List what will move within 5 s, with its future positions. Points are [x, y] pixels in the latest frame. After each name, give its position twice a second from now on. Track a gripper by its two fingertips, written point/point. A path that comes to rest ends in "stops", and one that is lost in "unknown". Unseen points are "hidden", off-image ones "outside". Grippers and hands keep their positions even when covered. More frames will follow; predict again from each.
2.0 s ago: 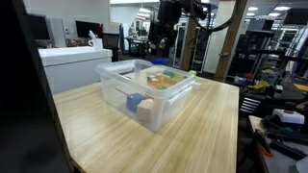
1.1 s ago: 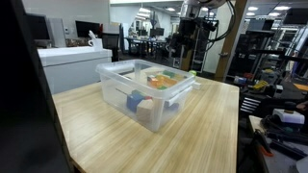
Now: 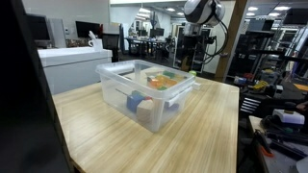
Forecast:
long orange-yellow toy brick: [170, 81] [170, 81] [170, 81] [172, 80] [175, 78] [161, 58] [145, 54] [148, 93] [153, 87] stops
gripper: [187, 66]/[180, 67] [179, 74]/[173, 76] [174, 80]/[170, 82] [171, 79]/[170, 80] [174, 77]/[172, 77] [159, 54]/[157, 54] [140, 46]/[138, 46] [149, 55]/[143, 56] [168, 43]/[165, 44] [173, 58]/[174, 61] [172, 71]/[174, 74]

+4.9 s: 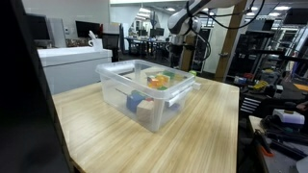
long green toy brick: [169, 74] [169, 74] [171, 75] [173, 72] [160, 58] [146, 63] [138, 96] stops
gripper: [172, 69]/[174, 72] [169, 73]/[171, 75] [170, 71]/[168, 73] [175, 70]/[173, 72] [160, 53]/[157, 55] [145, 45]/[141, 46] [155, 51]/[148, 51] [173, 46]/[163, 46] [188, 63]/[179, 64] [196, 76]/[189, 79] [200, 82]/[194, 86]

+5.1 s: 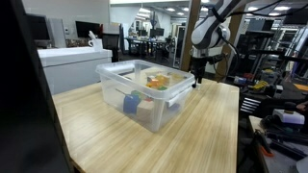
long orange-yellow toy brick: [151, 86] [151, 86] [151, 86] [151, 86] [151, 86] [151, 86] [145, 86] stops
white block: [196, 86] [187, 74] [178, 63] [168, 54] [156, 58] [153, 86] hidden hidden hidden hidden hidden
gripper: [200, 84]/[194, 87] [199, 87]/[197, 89] [186, 69]/[183, 71] [166, 53]/[163, 54] [154, 57]/[151, 58] [164, 65]/[160, 66] [165, 51]/[158, 50] [176, 62]/[169, 63] [176, 74]/[170, 78] [175, 81]/[169, 86] [172, 85]/[166, 90]

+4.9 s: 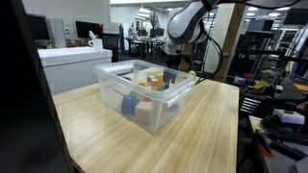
clear plastic bin: [143, 93] [143, 93] [143, 93] [138, 90] [137, 94] stops
long orange-yellow toy brick: [143, 86] [143, 86] [143, 86] [136, 81] [134, 86] stops
long green toy brick: [136, 96] [136, 96] [136, 96] [134, 92] [129, 98] stops
small green toy brick: [162, 89] [162, 89] [162, 89] [153, 73] [145, 52] [144, 69] [143, 85] [142, 97] stops
gripper: [173, 84]/[167, 89] [168, 86]/[163, 91] [164, 89]/[162, 91] [155, 73]/[152, 75] [146, 53]/[143, 55] [148, 60]/[143, 63] [156, 53]/[148, 56] [166, 66]/[158, 69] [164, 78]/[157, 83] [159, 81]/[153, 87] [157, 81]/[156, 87]

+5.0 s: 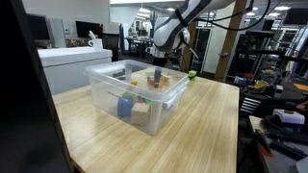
small yellow toy brick: [159, 84] [160, 83] [158, 78] [149, 57] [147, 71] [138, 85] stops
gripper: [157, 81]/[156, 87] [159, 84]/[161, 86] [158, 80]/[159, 83] [146, 58]/[147, 60] [140, 48]/[141, 49] [150, 40]/[150, 42] [163, 53]/[157, 56] [165, 63]/[156, 66] [173, 70]/[164, 73] [171, 74]/[162, 78] [168, 78]/[160, 82]

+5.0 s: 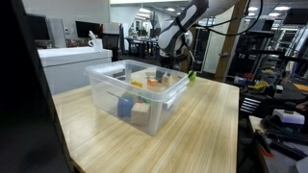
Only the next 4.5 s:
large yellow-orange toy brick: [163, 79] [161, 75] [154, 53] [156, 76] [158, 99] [159, 114] stops
gripper: [168, 78]/[160, 82] [166, 75]/[160, 79] [158, 56]/[151, 58] [151, 54]/[146, 57] [158, 60]/[160, 62] [166, 49]/[163, 49] [180, 56]/[174, 59] [193, 62]/[184, 65] [201, 69]/[192, 73] [199, 74]/[190, 78]

